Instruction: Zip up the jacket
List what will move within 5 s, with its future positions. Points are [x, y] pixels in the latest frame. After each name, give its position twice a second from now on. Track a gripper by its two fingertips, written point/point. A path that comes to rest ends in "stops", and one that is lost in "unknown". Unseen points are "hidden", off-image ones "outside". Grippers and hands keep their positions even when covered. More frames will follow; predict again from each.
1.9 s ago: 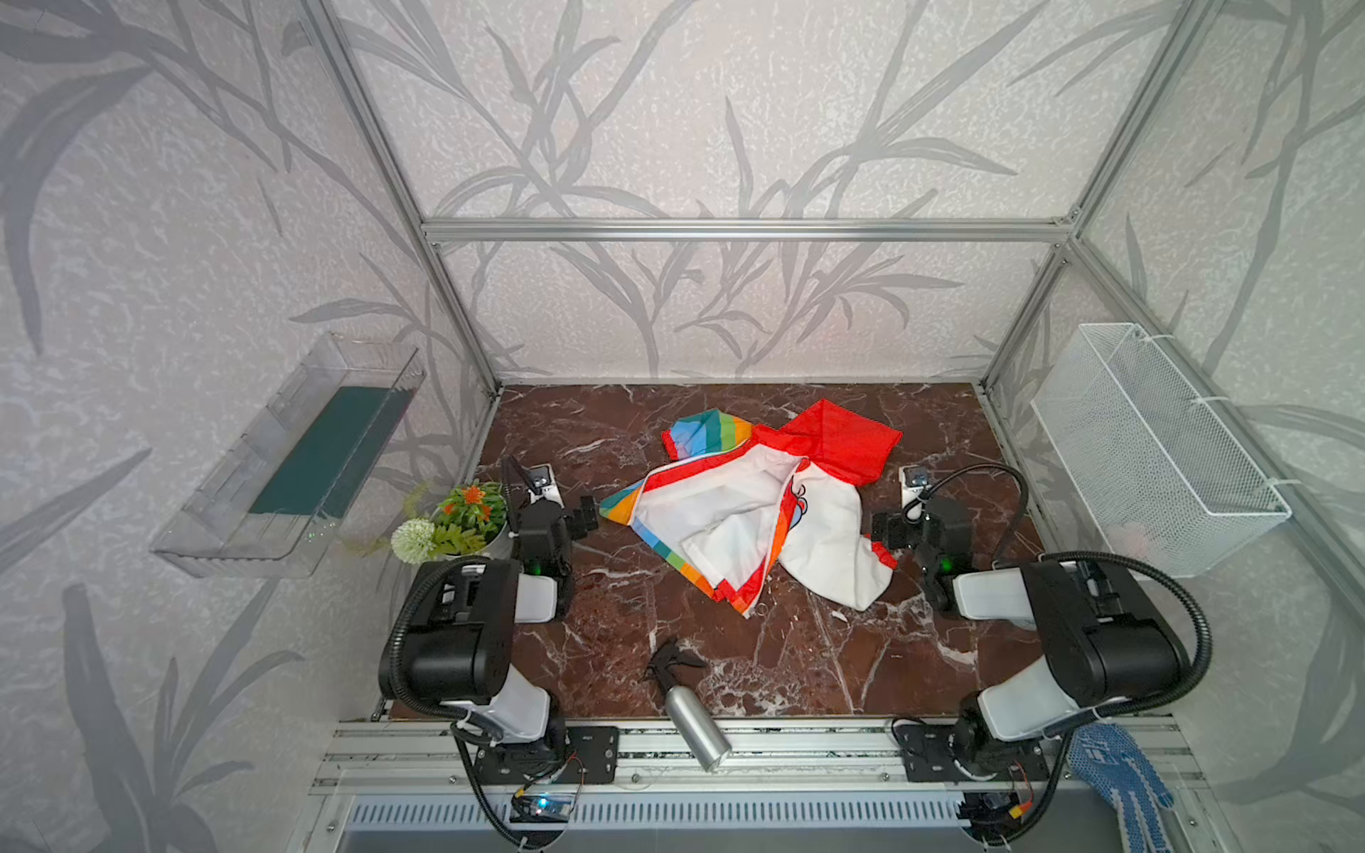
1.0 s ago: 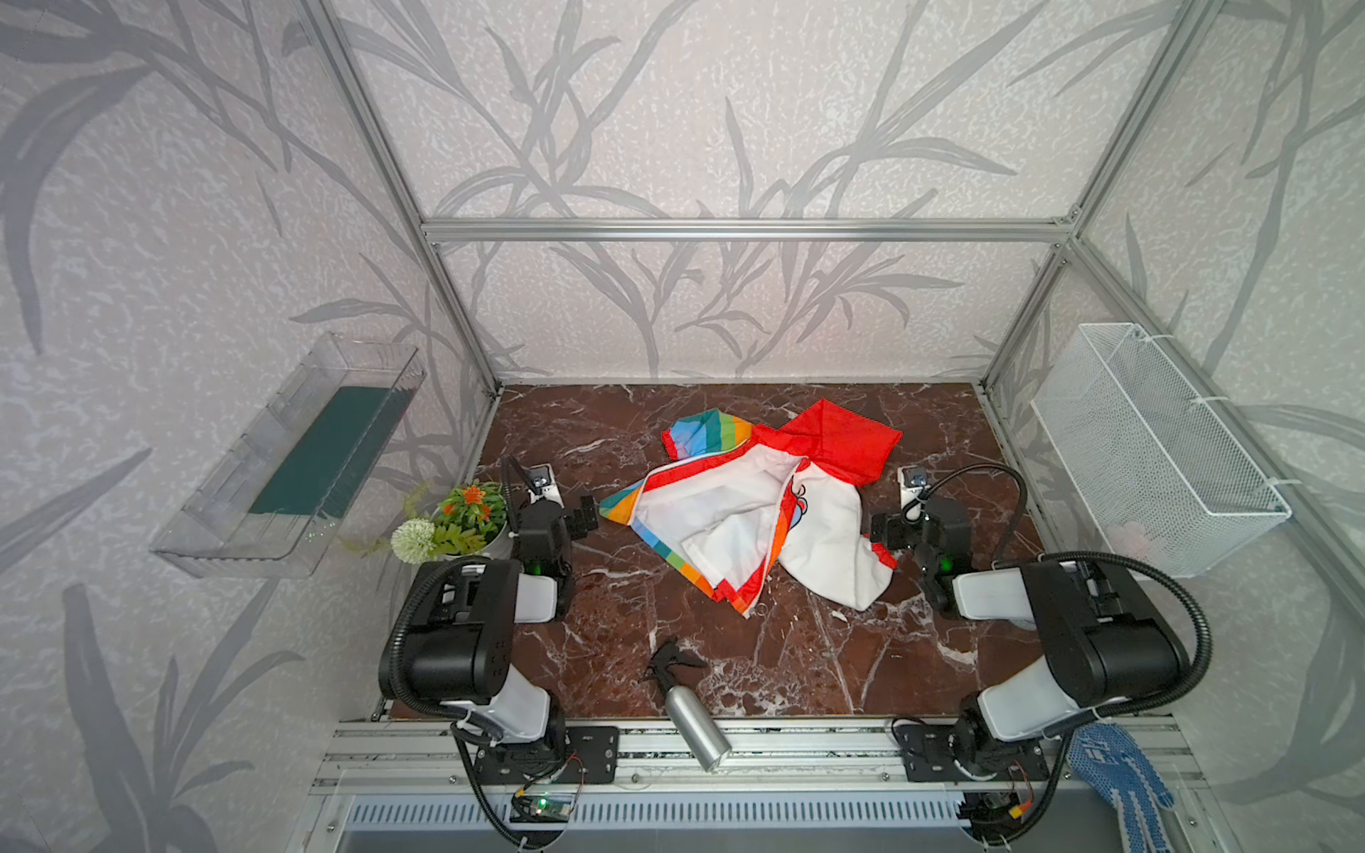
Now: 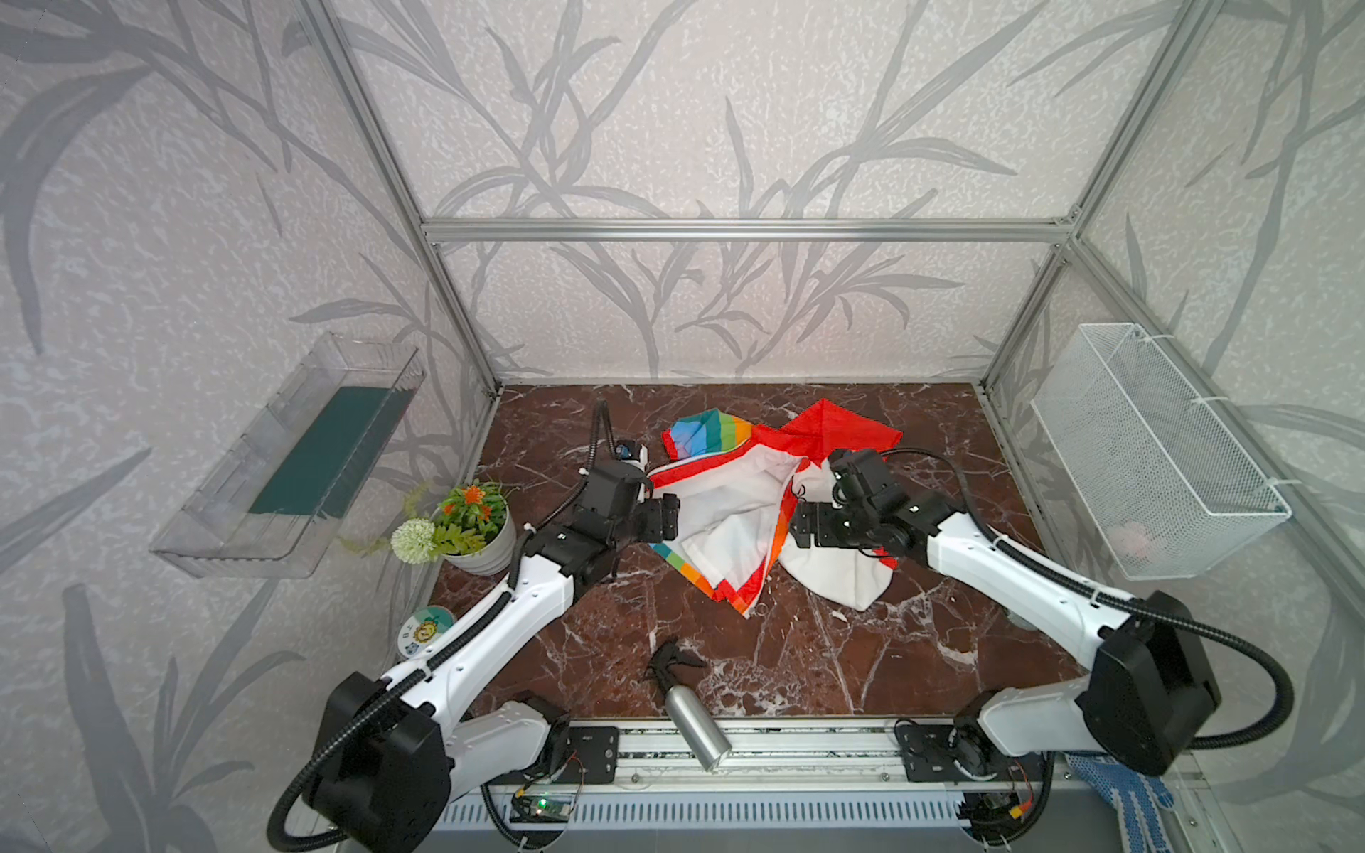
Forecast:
robot's left gripper: [629, 501]/[675, 503] [616, 531]/[660, 526] [595, 524]/[623, 499] [594, 526]/[614, 500] [593, 525]/[611, 498] [601, 523]/[614, 499] [620, 505]/[628, 490] [644, 486]/[644, 486] [653, 478]/[653, 477] [650, 472]/[652, 463] [651, 468]/[654, 454]
robot's right gripper: [790, 528]/[836, 529] [739, 563]/[779, 565] [652, 515]/[683, 517] [627, 508]/[648, 511] [618, 507]/[631, 510] [637, 513]/[638, 513] [643, 500]/[644, 501] [661, 490]/[662, 490] [654, 470]/[654, 470] stops

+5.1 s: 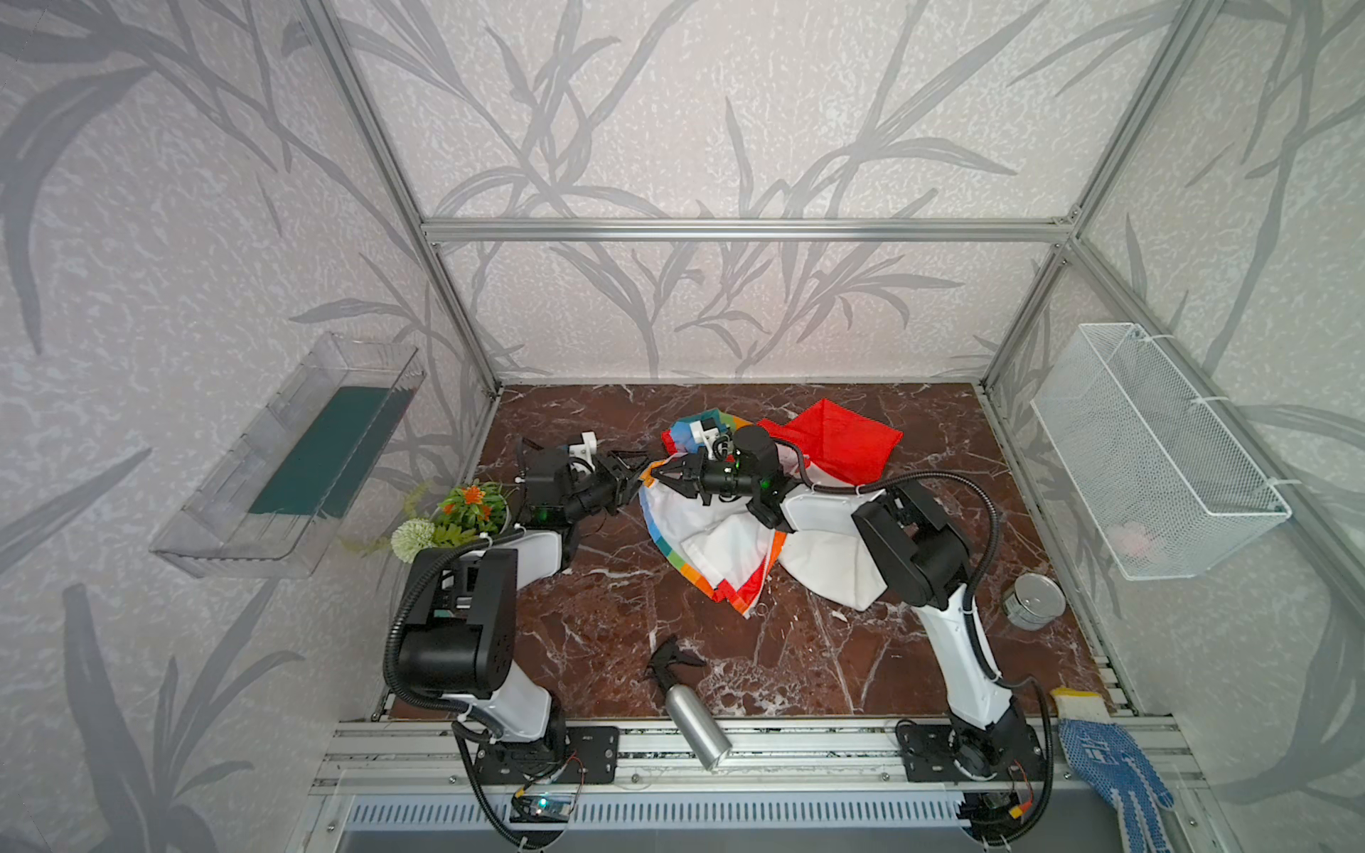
robot's left gripper: [651, 468]/[654, 455] [651, 470]/[654, 457] [653, 470]/[654, 465] [650, 470]/[651, 467] [651, 470]/[652, 467] [652, 468]/[652, 468] [654, 473]/[654, 473] [654, 482]/[654, 481] [654, 482]/[654, 482] [656, 480]/[657, 480] [674, 479]/[675, 479]
robot's right gripper: [652, 473]/[652, 473] [651, 469]/[652, 470] [647, 465]/[647, 466] [651, 464]/[651, 464] [653, 464]/[654, 464] [652, 462]/[656, 470] [698, 478]/[718, 493] [757, 576]/[790, 580] [757, 582]/[774, 584] [818, 545]/[819, 546] [787, 499]/[788, 499]

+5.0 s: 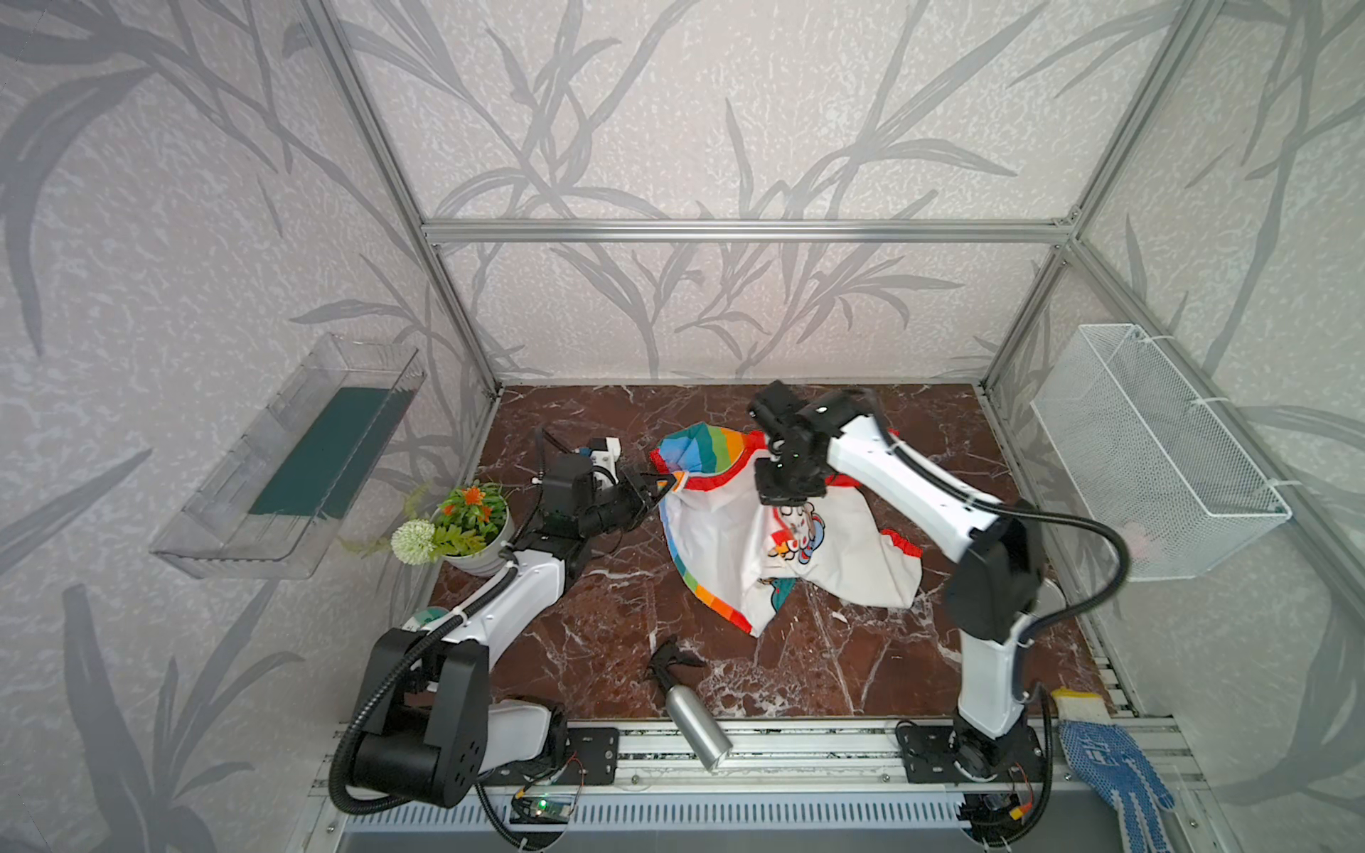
robot's left gripper: [673, 480]/[674, 480] [649, 496]/[649, 496] stops
robot's right gripper: [771, 504]/[776, 503] [716, 540]/[741, 544] [728, 550]/[746, 561] [723, 548]/[743, 561] [725, 552]/[746, 566] [723, 555]/[741, 568] [718, 553]/[731, 564] [721, 557]/[735, 570] [719, 555]/[727, 562] [715, 553]/[719, 557] [719, 540]/[720, 540]

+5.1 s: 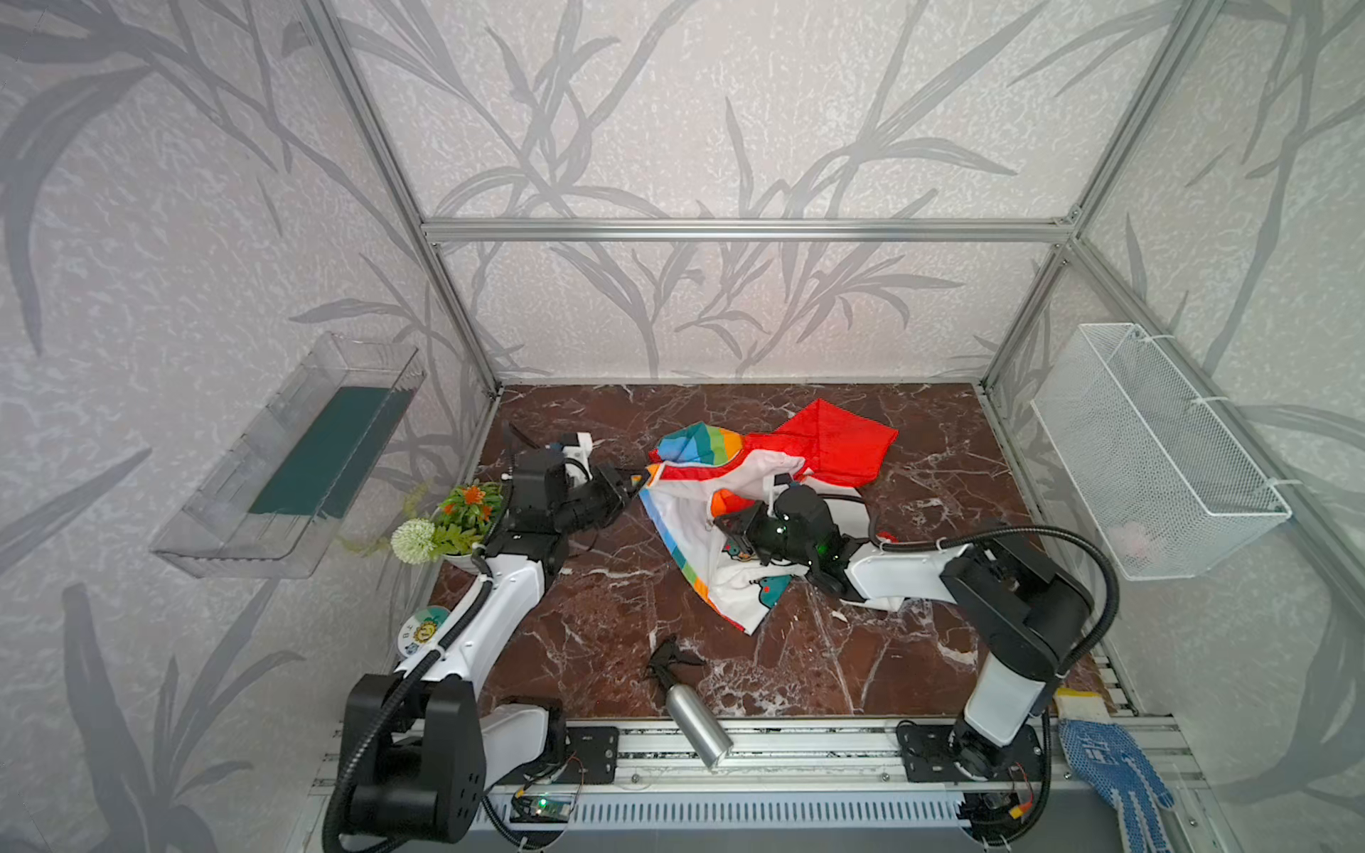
white, red and rainbow jacket: [772, 508] [706, 502] [712, 468] [704, 419] [707, 396] [749, 398] [750, 394] [766, 391] [773, 396] [780, 401] [793, 406]
robot's left gripper: [646, 474]/[646, 474] [639, 373]/[639, 373] [655, 369]/[655, 369] [648, 254]/[649, 254] [682, 202]/[682, 202] [704, 185]/[704, 185] [699, 183]/[699, 183] [739, 201]/[739, 201] [765, 213]/[765, 213] [769, 215]/[769, 215] [776, 218]/[776, 218]
robot's right gripper: [717, 518]/[718, 518] [775, 444]/[775, 445] [789, 383]/[788, 383] [762, 309]/[761, 309] [773, 272]/[773, 272] [797, 245]/[797, 245] [814, 238]/[814, 238] [811, 242]/[811, 242] [810, 241]/[810, 241] [845, 239]/[844, 239] [838, 232]/[838, 232]

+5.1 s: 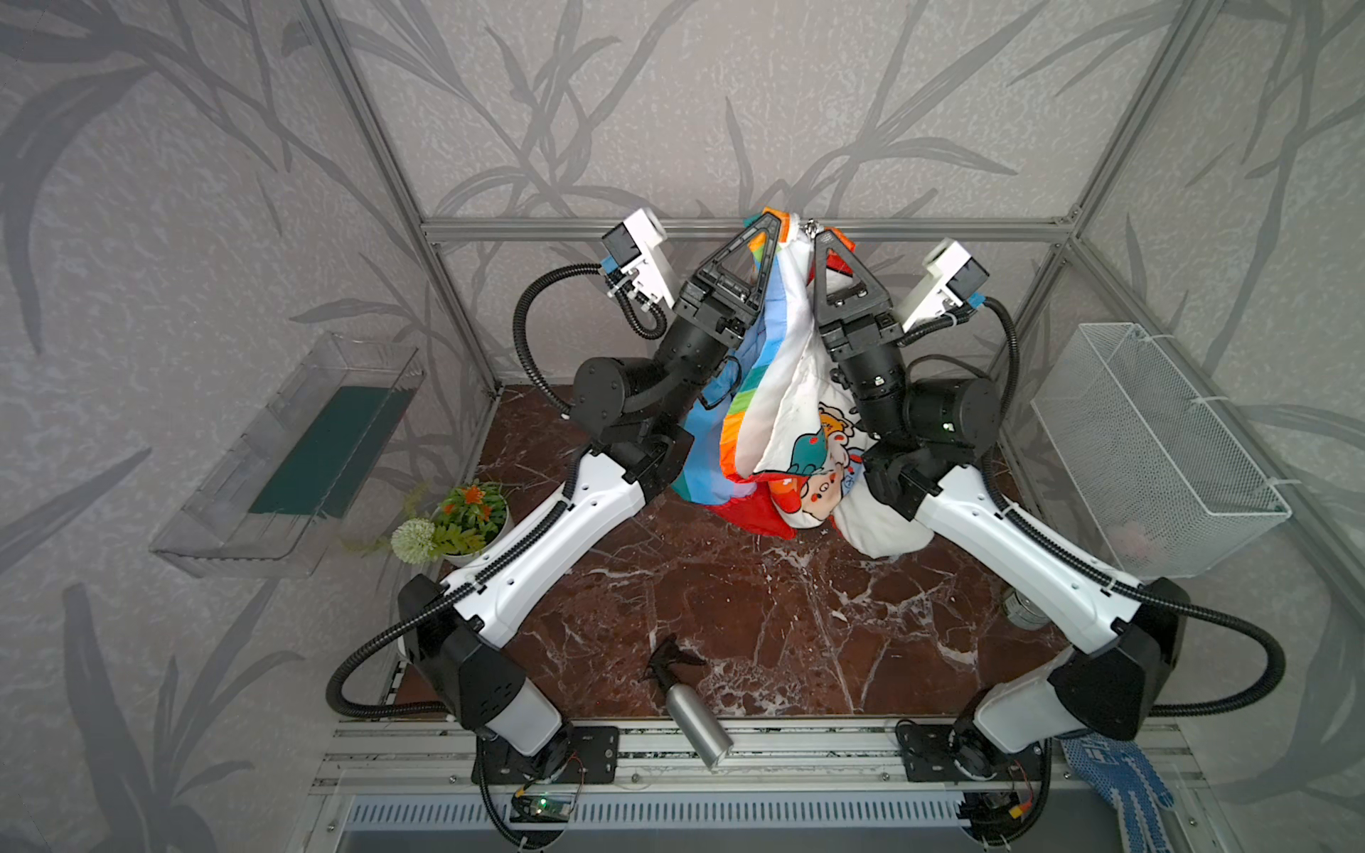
white, red and rainbow jacket: [796, 407] [757, 397] [770, 391] [783, 386] [781, 382] [779, 378] [821, 417] [812, 396] stops
robot's left gripper: [776, 219]/[776, 219] [774, 225]/[774, 225] [772, 217]/[772, 217] [752, 188]/[752, 189] [781, 194]/[781, 194] [777, 173]/[777, 173] [789, 182]/[789, 182] stops
robot's right gripper: [824, 233]/[824, 233] [820, 235]/[820, 235] [818, 249]/[817, 249] [905, 257]/[905, 256] [821, 250]/[821, 250] [841, 247]/[841, 246] [864, 226]/[864, 225] [840, 218]/[840, 218] [849, 211]/[849, 210] [844, 209]/[843, 208] [837, 209]/[836, 209]

